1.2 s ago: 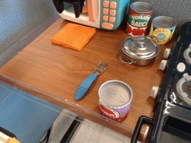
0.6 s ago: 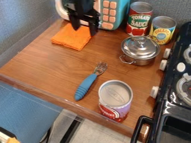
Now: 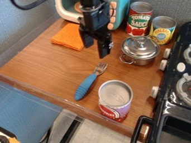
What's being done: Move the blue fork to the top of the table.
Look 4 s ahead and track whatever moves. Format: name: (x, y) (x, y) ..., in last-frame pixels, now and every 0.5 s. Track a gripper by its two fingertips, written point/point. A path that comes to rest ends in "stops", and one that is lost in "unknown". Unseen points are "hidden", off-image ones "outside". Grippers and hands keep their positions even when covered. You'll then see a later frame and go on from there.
blue-handled fork: (90, 81) (90, 81) (89, 81) (91, 73) (95, 60) (100, 49) (108, 46) (109, 44) (109, 43)
black robot gripper: (89, 47)/(103, 58) (78, 67)/(92, 78) (79, 80)/(94, 90) (83, 78)/(95, 86) (87, 65)/(97, 70) (92, 53)/(100, 57) (101, 50)/(109, 53) (100, 48)/(110, 51) (94, 37)/(111, 43)

